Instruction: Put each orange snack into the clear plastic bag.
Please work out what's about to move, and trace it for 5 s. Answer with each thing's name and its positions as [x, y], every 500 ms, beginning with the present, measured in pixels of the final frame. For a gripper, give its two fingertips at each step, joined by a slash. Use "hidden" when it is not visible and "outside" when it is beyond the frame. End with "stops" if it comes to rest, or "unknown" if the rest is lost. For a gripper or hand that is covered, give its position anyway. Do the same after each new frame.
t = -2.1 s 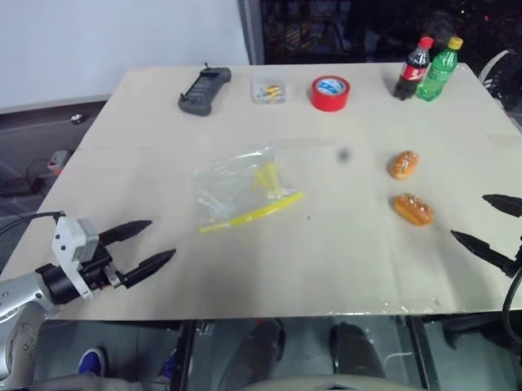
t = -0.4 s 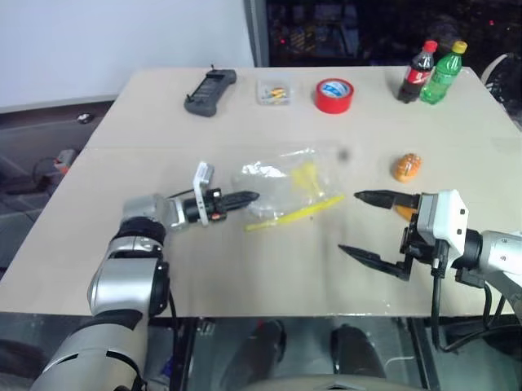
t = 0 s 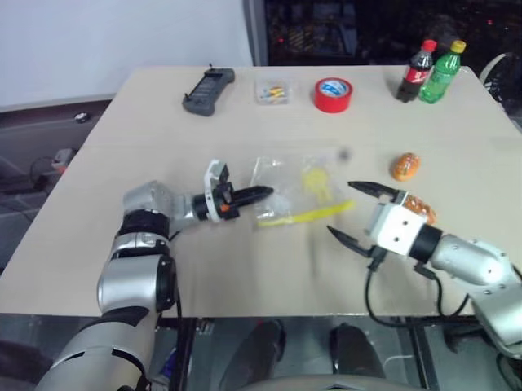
clear plastic bag with yellow zipper: [300, 190] [297, 173] [283, 165] [278, 153] [271, 145] [267, 140] [267, 142] [270, 146] [272, 150] [273, 157] [271, 162]
long orange bread roll: [416, 212] [405, 206] [404, 204] [402, 202] hidden hidden hidden hidden hidden hidden [398, 202]
short orange bread roll: [405, 166] [395, 163] [393, 162] hidden hidden hidden hidden hidden [390, 160] stops
left gripper: [273, 189]/[272, 192] [273, 170]/[271, 173] [263, 160]/[261, 164] [257, 166]/[265, 181] [262, 160]/[274, 176] [266, 153]/[273, 160] [269, 151]/[273, 155] [269, 150]/[273, 154] [271, 152]/[274, 156] [274, 162]/[276, 166] [272, 173]/[274, 177]
right gripper: [347, 183]/[327, 226] [337, 172]/[323, 201] [322, 168]/[324, 175] [320, 139]/[320, 143] [312, 132]/[311, 136] [308, 131]/[307, 135] [305, 133]/[301, 139] [302, 137]/[294, 142] [297, 140]/[288, 146] [299, 154]/[294, 161] [301, 173]/[300, 179]

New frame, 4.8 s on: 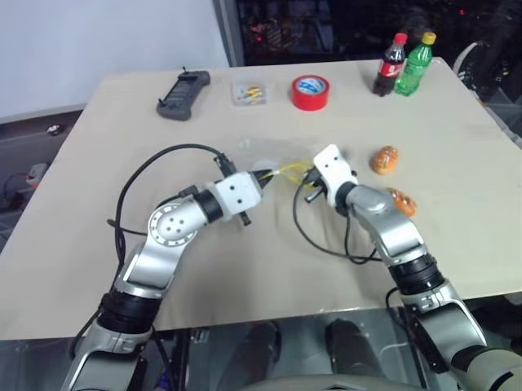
clear plastic bag with yellow zipper: [273, 160] [268, 164] [272, 165] [266, 152] [271, 153] [276, 153] [282, 158] [280, 169] [278, 171] [279, 164] [278, 162]
long orange bread roll: [397, 202] [398, 203] [400, 202] hidden [411, 208] [411, 209] [364, 190] [318, 171] [304, 168] [301, 171] [300, 170]
short orange bread roll: [385, 160] [387, 160] [389, 160] [390, 161] [394, 162] [395, 163] [398, 163] [394, 162] [390, 161] [389, 161] [353, 172]
left gripper: [272, 170]/[274, 174] [272, 178]/[273, 182] [263, 177]/[265, 181] [253, 165]/[256, 169] [259, 166]/[262, 169] [262, 166]/[264, 169] [267, 169]/[269, 173] [277, 186]/[279, 191] [272, 189]/[274, 193] [254, 172]/[256, 176] [256, 171]/[258, 175]
right gripper: [307, 171]/[305, 178] [293, 177]/[291, 181] [304, 157]/[297, 188] [334, 141]/[316, 174] [419, 196]/[397, 202] [415, 201]/[397, 209] [369, 182]/[353, 192] [324, 166]/[312, 177] [338, 161]/[322, 170] [400, 153]/[373, 156] [363, 165]/[340, 171]

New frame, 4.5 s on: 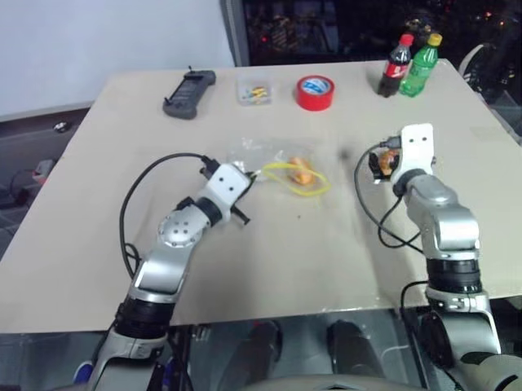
clear plastic bag with yellow zipper: [279, 164] [278, 162] [276, 161] [271, 165] [264, 174] [257, 182] [249, 187] [244, 178] [244, 176] [256, 162] [269, 129]
long orange bread roll: [301, 171] [300, 170] [299, 169] [295, 167] [286, 170] [277, 173] [264, 177] [267, 180] [268, 179] [273, 167] [281, 150]
short orange bread roll: [389, 161] [353, 172] [317, 183] [291, 188] [278, 184] [265, 181] [255, 177] [257, 183] [257, 183] [260, 170] [266, 144]
left gripper: [254, 172]/[256, 176] [256, 171]/[258, 175] [257, 171]/[260, 175] [262, 178]/[264, 182] [260, 191]/[263, 195] [259, 204]/[261, 208] [256, 201]/[258, 206] [237, 179]/[240, 183] [230, 173]/[233, 177] [230, 155]/[233, 159] [254, 99]/[257, 103]
right gripper: [400, 153]/[373, 156] [363, 165]/[340, 171] [327, 178]/[308, 186] [301, 184]/[285, 194] [286, 182]/[273, 191] [271, 180]/[261, 187] [262, 170]/[253, 190] [295, 175]/[283, 202] [298, 179]/[289, 195] [305, 160]/[302, 167] [356, 126]/[352, 132]

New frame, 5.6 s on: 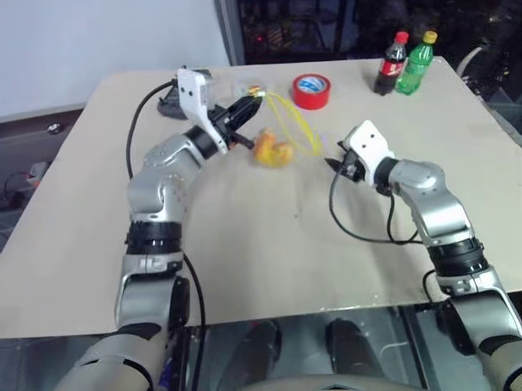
clear plastic bag with yellow zipper: [270, 130] [272, 144] [285, 144] [302, 144] [310, 160] [304, 165] [297, 170] [292, 174] [290, 173] [288, 174] [292, 166]
long orange bread roll: [280, 154] [284, 165] [298, 157] [317, 146] [333, 156] [328, 161] [323, 167] [320, 172] [317, 173] [314, 173] [316, 166]
short orange bread roll: [264, 146] [269, 155] [284, 151] [302, 146] [314, 156] [310, 163] [306, 169] [305, 172] [303, 172] stops
left gripper: [259, 95]/[263, 99] [261, 104]/[265, 108] [267, 113]/[271, 117] [275, 125]/[278, 128] [282, 168]/[285, 172] [279, 173]/[281, 177] [276, 178]/[278, 183] [272, 181]/[273, 186] [270, 181]/[272, 186] [269, 180]/[271, 185] [271, 162]/[273, 167]
right gripper: [338, 143]/[325, 159] [326, 151]/[319, 171] [340, 143]/[332, 157] [352, 130]/[348, 139] [359, 150]/[358, 155] [328, 158]/[327, 168] [297, 166]/[296, 182] [272, 177]/[272, 191] [273, 181]/[274, 186] [284, 177]/[285, 181] [319, 154]/[318, 158]

